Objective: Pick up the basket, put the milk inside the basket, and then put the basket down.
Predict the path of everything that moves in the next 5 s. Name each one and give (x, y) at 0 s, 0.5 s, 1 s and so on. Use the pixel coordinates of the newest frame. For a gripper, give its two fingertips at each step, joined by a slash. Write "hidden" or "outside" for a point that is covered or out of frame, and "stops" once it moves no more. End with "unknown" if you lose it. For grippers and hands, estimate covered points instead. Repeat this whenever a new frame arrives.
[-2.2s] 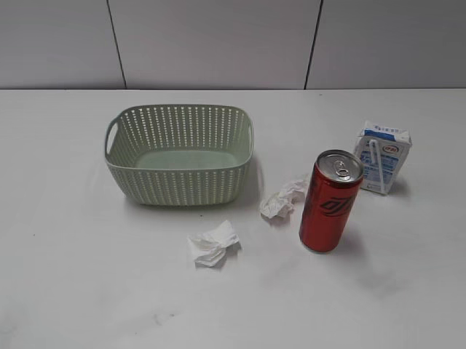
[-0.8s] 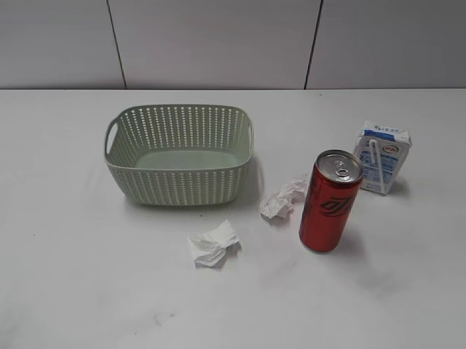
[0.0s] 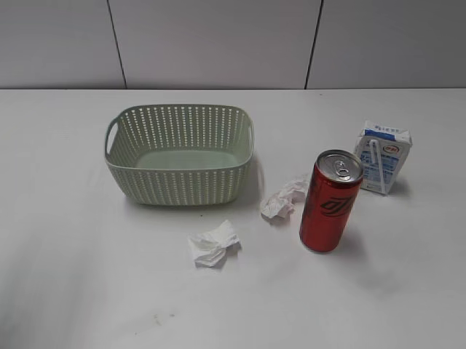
green perforated plastic basket: (180, 154) (180, 154) (180, 154) (180, 154) (180, 154) (180, 156) (174, 129) (162, 174) (158, 219) (158, 222) (158, 223)
robot's left gripper: outside (2, 49)/(46, 42) (76, 109)/(117, 109) (101, 144)/(138, 143) (112, 157)/(135, 156) (125, 158)/(125, 158) (116, 119)/(117, 119) (85, 179)/(85, 179) (86, 223)/(86, 223) stops
robot's right gripper: outside outside outside outside outside outside outside outside outside outside (408, 117)/(427, 92)

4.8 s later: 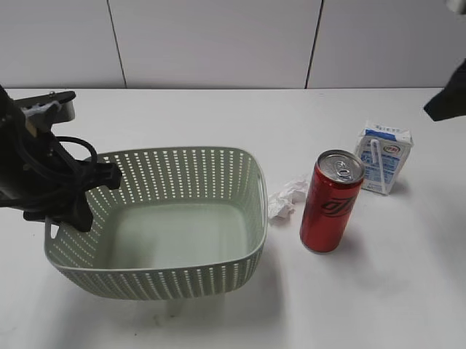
blue and white milk carton: (382, 158) (382, 158) (382, 158) (382, 152) (367, 118) (285, 89) (203, 148) (203, 200) (203, 210) stops
robot's left gripper: (86, 225)/(86, 225) (84, 224)/(84, 224) (88, 219)/(88, 219) (88, 218)/(88, 218) (88, 218)/(88, 218) (86, 214)/(86, 214) (85, 213)/(85, 213) (84, 212)/(84, 212) (81, 217)/(81, 217) (84, 219)/(84, 219) (82, 221)/(82, 221)
robot's right gripper: (435, 117)/(461, 90) (387, 136)/(399, 111) (380, 155)/(387, 129) (376, 155)/(379, 143) (381, 113)/(387, 100) (275, 73)/(279, 50) (190, 163)/(192, 139) (194, 208)/(195, 186) (192, 210)/(194, 169) (264, 146)/(282, 112) (429, 121)/(464, 117)

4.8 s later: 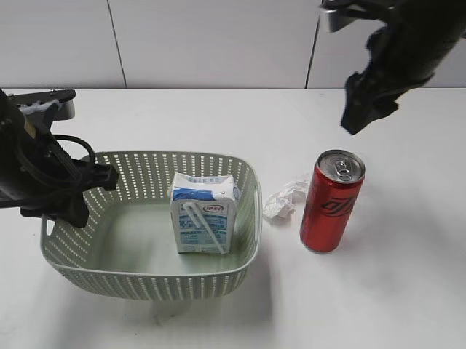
green perforated plastic basket: (153, 225) (153, 225) (158, 197) (173, 154) (186, 149) (191, 143) stops
blue and white milk carton: (205, 213) (205, 214) (206, 185) (211, 142) (218, 136) (221, 133) stops
robot's left gripper: (83, 220)/(83, 220) (82, 222)/(82, 222) (88, 193)/(88, 193) (107, 149)/(107, 149) (127, 153)/(127, 153) (135, 149)/(135, 149) (130, 146)/(137, 145) (105, 140)/(145, 134) (27, 83)/(75, 86) outside/(22, 40) outside
robot's right gripper: (354, 129)/(381, 108) outside outside outside outside stops

